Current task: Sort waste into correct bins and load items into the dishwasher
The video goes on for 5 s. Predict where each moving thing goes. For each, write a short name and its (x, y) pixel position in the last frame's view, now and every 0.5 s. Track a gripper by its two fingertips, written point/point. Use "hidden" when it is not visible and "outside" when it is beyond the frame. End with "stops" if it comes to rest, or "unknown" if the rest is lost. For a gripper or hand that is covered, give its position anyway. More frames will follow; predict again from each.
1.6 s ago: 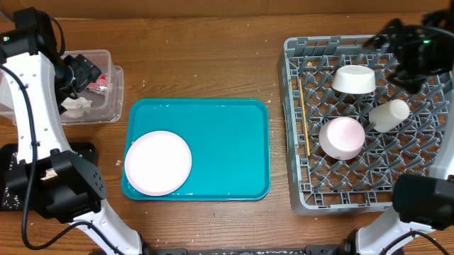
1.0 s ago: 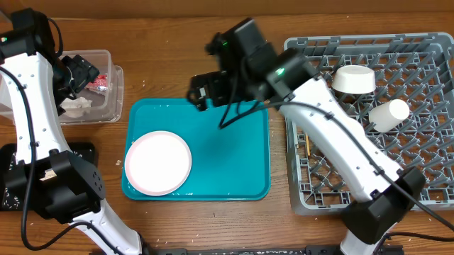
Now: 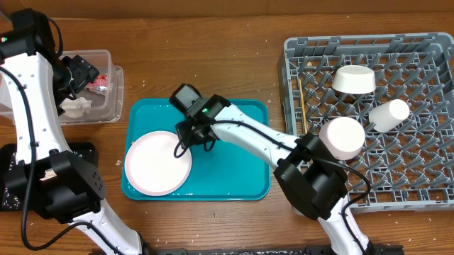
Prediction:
pale pink plate: (158, 163) (158, 163) (164, 160) (196, 144) (221, 132) (221, 132) (221, 132) (221, 132) (221, 132) (220, 131) (225, 123)
robot's right gripper: (183, 141)/(200, 135) (181, 151)/(195, 145) (193, 151)/(195, 151) (231, 136)/(231, 136) (249, 136)/(262, 134) (213, 128)/(232, 126) (181, 134)/(206, 125) (185, 139)/(213, 131) (243, 118)/(260, 119) (241, 130)/(250, 130) (249, 128)/(249, 128)

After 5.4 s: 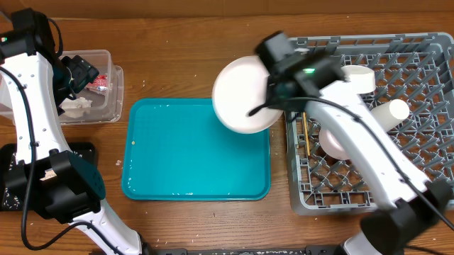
pale pink plate: (249, 94) (342, 57) (348, 52) (337, 57) (332, 61) (335, 65) (330, 77) (329, 84) stops
robot's right gripper: (285, 102)/(285, 102) (372, 78)/(373, 78) (373, 74)/(373, 74) (367, 79)/(368, 79) (360, 79)/(360, 79) (364, 78)/(365, 78) (325, 84)/(349, 87) (299, 67)/(339, 77) (326, 88)/(365, 106) (327, 126)/(366, 143) (303, 136)/(337, 148)

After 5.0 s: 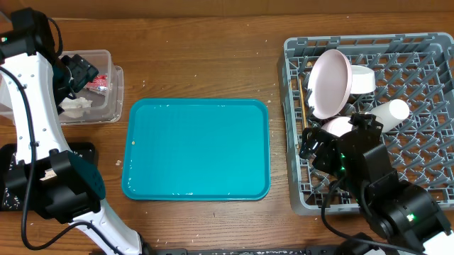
robot's right gripper: (303, 136)/(337, 148) (301, 137)/(336, 150) (290, 123)/(325, 126) (299, 138)/(330, 129) (308, 145)/(340, 135) (308, 147)/(343, 135) (308, 147)/(346, 133) (303, 151)/(339, 138) stops

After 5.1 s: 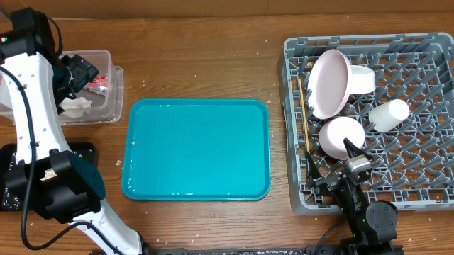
robot's left gripper: (64, 110)/(91, 82) (63, 114)/(91, 87) (78, 96)/(108, 71) (124, 112)/(158, 100) (145, 131)/(177, 131) (142, 145)/(176, 147) (136, 156)/(170, 156) (128, 150)/(165, 150) (125, 149)/(162, 149) (121, 150)/(159, 149) (121, 150)/(159, 149)

